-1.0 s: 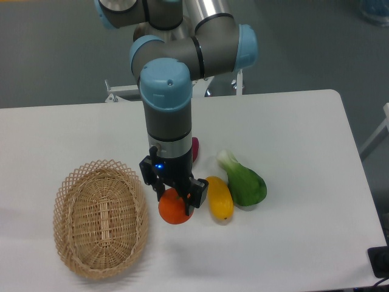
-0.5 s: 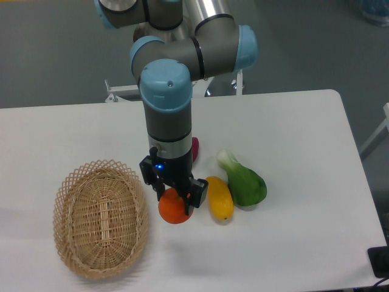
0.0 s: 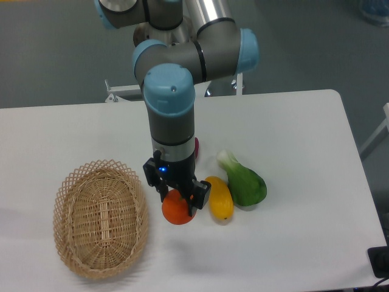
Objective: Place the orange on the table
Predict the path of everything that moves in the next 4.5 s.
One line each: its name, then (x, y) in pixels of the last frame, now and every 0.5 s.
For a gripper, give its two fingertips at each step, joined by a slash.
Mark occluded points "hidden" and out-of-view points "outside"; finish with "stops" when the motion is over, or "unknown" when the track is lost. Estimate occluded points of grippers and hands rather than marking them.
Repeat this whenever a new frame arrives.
orange: (179, 207) (188, 226) (188, 234) stops
gripper: (191, 212)/(167, 201) (201, 230)/(178, 220) (203, 240)/(181, 231) (199, 239)/(176, 230) (197, 238)/(174, 229) (198, 238)/(175, 229) (199, 238)/(175, 229) (203, 240)/(172, 228) (208, 237)/(176, 224) (221, 219)/(187, 203)

